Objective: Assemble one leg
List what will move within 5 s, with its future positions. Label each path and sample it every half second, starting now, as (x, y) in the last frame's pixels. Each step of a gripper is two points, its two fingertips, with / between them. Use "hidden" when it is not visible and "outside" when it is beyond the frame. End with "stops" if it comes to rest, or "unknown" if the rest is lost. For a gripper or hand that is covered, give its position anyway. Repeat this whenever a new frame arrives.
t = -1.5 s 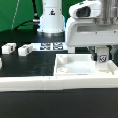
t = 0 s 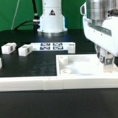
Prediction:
robot gripper: (99, 58)/(109, 64) (99, 58)/(112, 65) (99, 57)/(114, 67) (94, 58)/(117, 64) (95, 59)/(117, 61) (99, 60)/(115, 61) (99, 60)/(113, 62) (99, 59)/(111, 64) (101, 58)/(110, 65) (99, 57)/(113, 66) (94, 58)/(117, 65)

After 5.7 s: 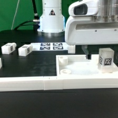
white table leg: (106, 61) (104, 61) (104, 61) (106, 61) (106, 61) (106, 61) (106, 61) (106, 61) (106, 61) (104, 61) (101, 61)
white square tabletop: (83, 67) (82, 67) (82, 67) (83, 67) (83, 66) (83, 66) (83, 67) (83, 67) (83, 67) (82, 67) (80, 66)
robot gripper: (89, 59)/(117, 60) (94, 60)/(113, 60) (97, 59)/(110, 61) (97, 58)/(109, 62) (98, 57)/(106, 62) (98, 56)/(105, 63) (96, 55)/(108, 65) (93, 56)/(113, 65) (90, 58)/(117, 62) (91, 60)/(114, 60) (94, 60)/(109, 60)

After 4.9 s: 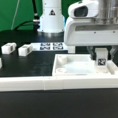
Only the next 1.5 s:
white table leg: (101, 61) (101, 61) (98, 60) (97, 61)
white square tabletop: (80, 66) (80, 66) (77, 63) (77, 65)
robot gripper: (95, 60)/(109, 60) (93, 59)/(108, 61) (90, 57)/(103, 61) (85, 56)/(100, 63)

